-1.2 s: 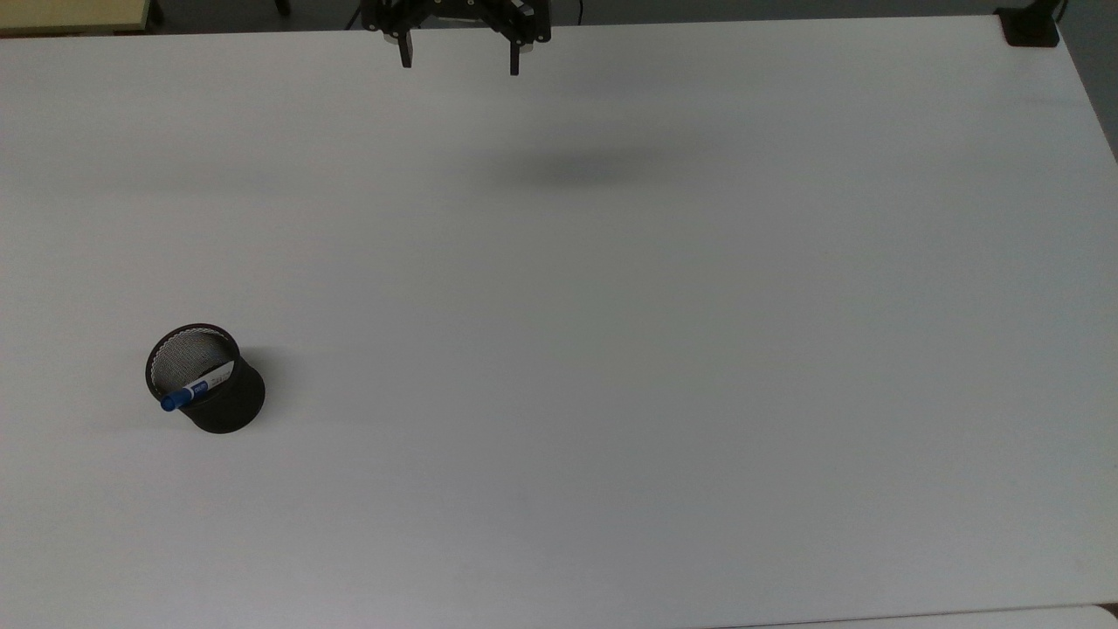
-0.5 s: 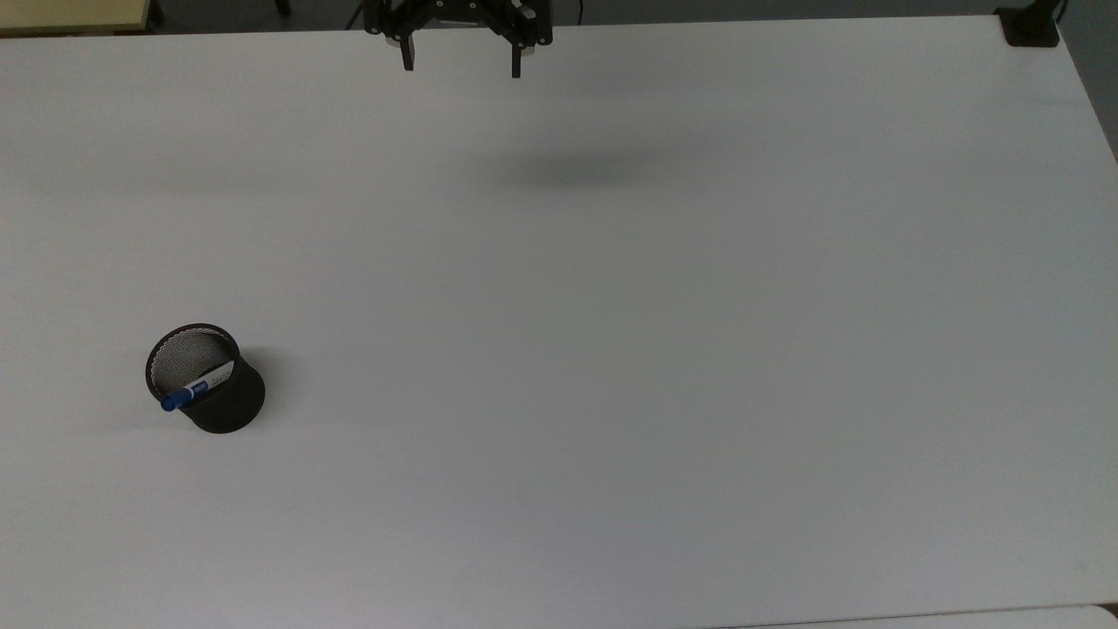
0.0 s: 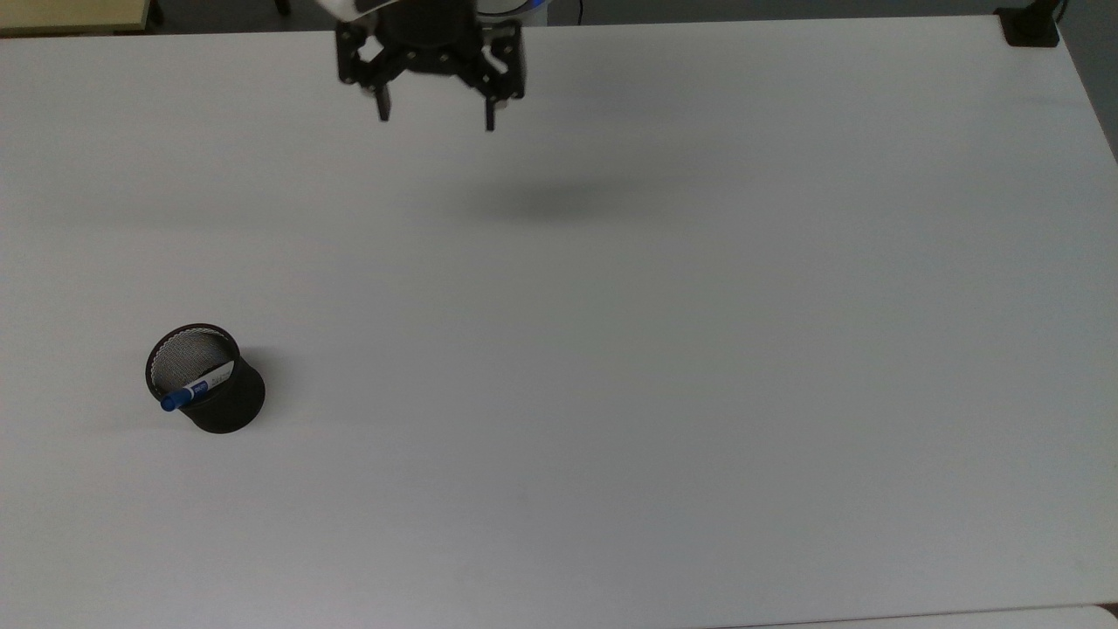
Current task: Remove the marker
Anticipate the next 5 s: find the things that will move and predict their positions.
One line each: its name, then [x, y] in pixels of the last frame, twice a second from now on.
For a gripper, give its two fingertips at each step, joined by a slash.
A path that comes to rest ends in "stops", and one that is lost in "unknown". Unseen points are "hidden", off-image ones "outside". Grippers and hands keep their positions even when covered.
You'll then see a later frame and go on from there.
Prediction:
blue and white marker: [199, 386] [199, 386] [199, 386] [199, 386] [200, 387] [198, 389] [162, 368] [218, 348] [322, 338] [392, 374] [395, 383]
gripper: [385, 117]/[482, 126] [258, 218]/[351, 238] [175, 319]/[262, 345] [132, 367]/[213, 395] [152, 414]/[190, 427] [157, 420]/[172, 425] [105, 399]/[122, 405] [171, 376]/[190, 381] [320, 380]/[338, 380] [384, 399]/[415, 397] [368, 372]/[457, 365]

